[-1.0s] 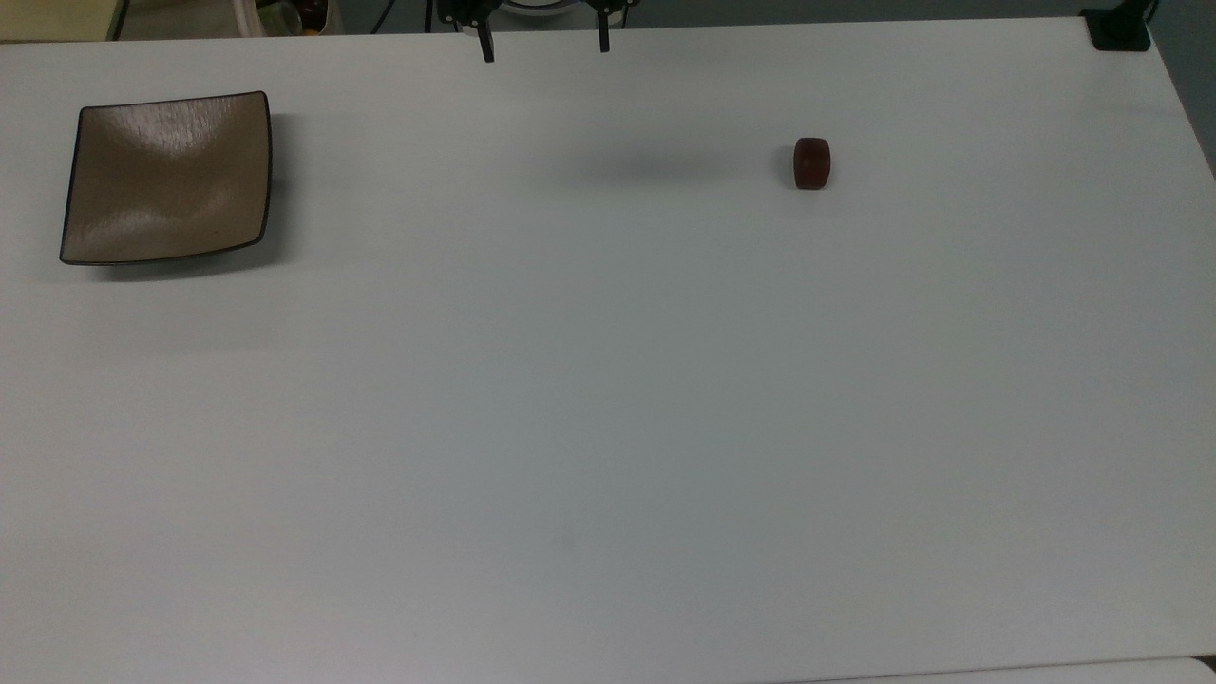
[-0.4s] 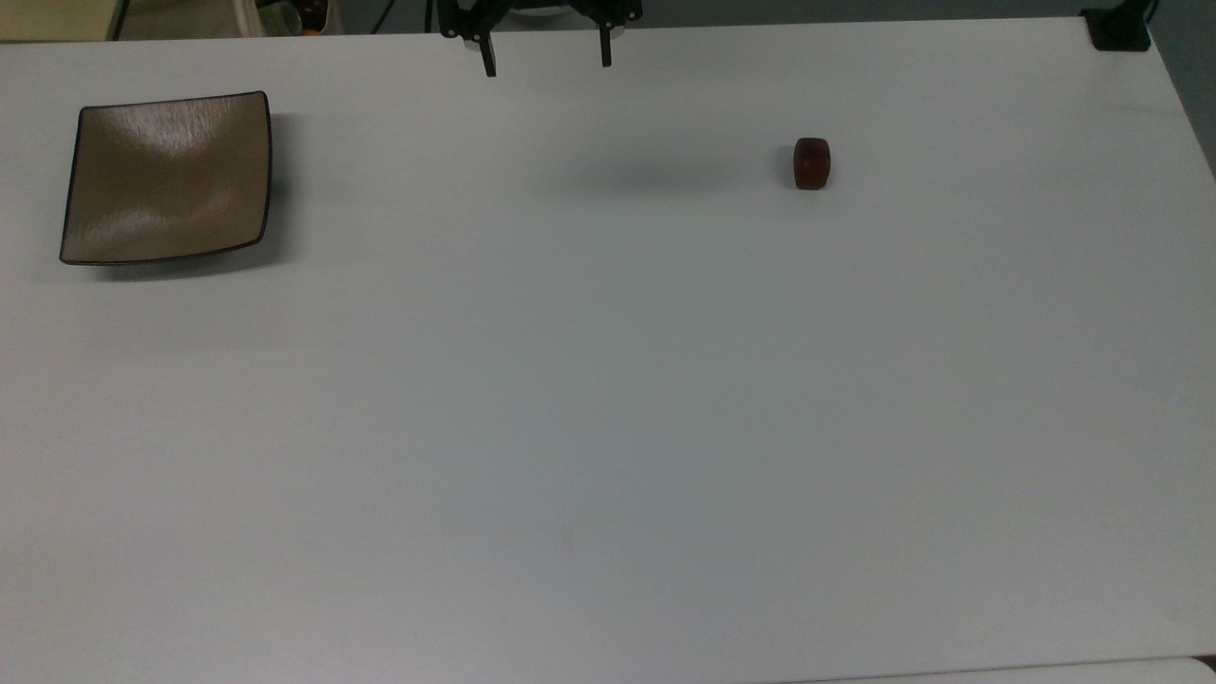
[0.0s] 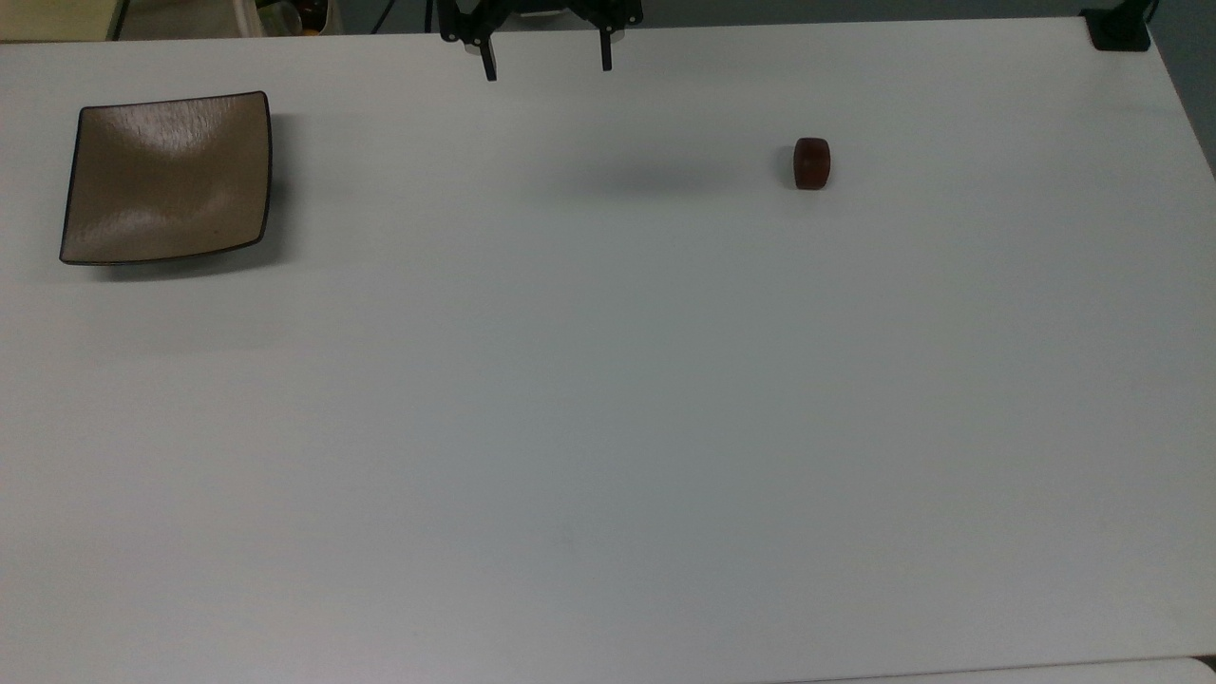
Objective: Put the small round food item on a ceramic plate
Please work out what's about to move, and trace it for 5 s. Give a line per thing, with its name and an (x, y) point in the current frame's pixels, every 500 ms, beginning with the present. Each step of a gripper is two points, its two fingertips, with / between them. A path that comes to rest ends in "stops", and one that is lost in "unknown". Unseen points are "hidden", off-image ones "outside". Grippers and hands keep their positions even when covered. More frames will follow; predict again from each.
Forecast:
small brown food item: (811, 163) (811, 163) (811, 163) (811, 163) (811, 163) (811, 163) (811, 163) (811, 163) (809, 161) (800, 150) (707, 112)
gripper: (496, 73)/(601, 64) (555, 63)/(658, 47) (696, 18)/outside (764, 23)/(849, 10) (782, 71)/(864, 64) (784, 116)/(863, 113) (780, 139)/(855, 137) (777, 159)/(842, 157) (802, 164)/(818, 163) (794, 147)/(811, 147) (701, 118)/(720, 120)

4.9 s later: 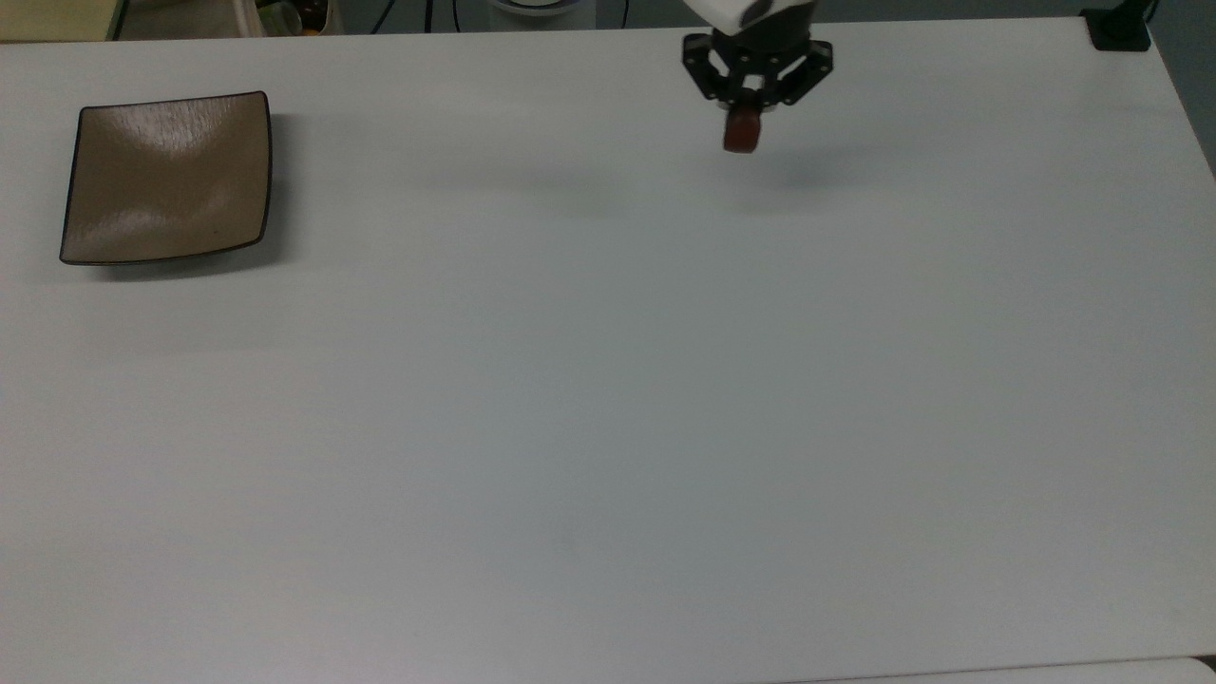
small brown food item: (743, 124) (589, 75) (435, 73) (288, 85) (223, 129) (172, 167) (176, 183) stops
gripper: (729, 122)/(748, 123) (578, 77)/(600, 77) (424, 75)/(446, 73) (268, 92)/(290, 88) (184, 140)/(206, 135) (163, 174)/(185, 170) (167, 183)/(191, 178) (151, 193)/(206, 183) (114, 161)/(203, 152) (145, 36)/(251, 32) outside

